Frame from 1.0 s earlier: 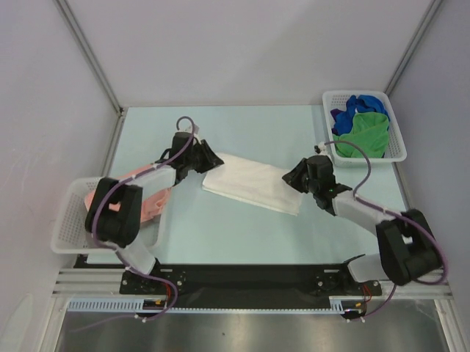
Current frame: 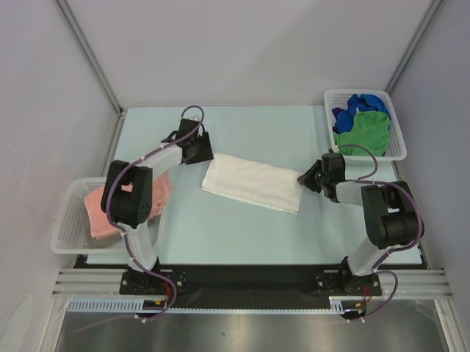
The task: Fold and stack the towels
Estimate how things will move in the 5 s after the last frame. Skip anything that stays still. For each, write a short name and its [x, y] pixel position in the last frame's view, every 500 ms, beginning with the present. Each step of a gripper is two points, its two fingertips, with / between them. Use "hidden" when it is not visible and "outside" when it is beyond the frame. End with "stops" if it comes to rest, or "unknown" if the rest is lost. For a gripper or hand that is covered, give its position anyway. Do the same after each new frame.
white towel: [253, 183] [255, 183] [258, 183] [261, 185] [243, 190] [210, 184] [191, 167] [172, 152] [151, 160] [142, 183] [145, 189]
robot's left gripper: [199, 161]/[213, 158] [204, 171]/[217, 169] [212, 173]/[224, 171] [223, 177]/[223, 177] [211, 178]/[211, 178] [179, 166]/[179, 166] [159, 150]/[159, 150] [148, 131]/[148, 131] [118, 146]/[118, 146] [94, 183]/[94, 183] [96, 215]/[115, 195]
robot's right gripper: [299, 179]/[301, 180] [303, 178]/[304, 179] [304, 177]/[305, 178] [306, 174]/[309, 176] [307, 160]/[312, 164] [302, 162]/[307, 165] [302, 157]/[307, 160] [303, 157]/[308, 160] [302, 152]/[307, 155] [296, 154]/[301, 157] [283, 155]/[302, 162]

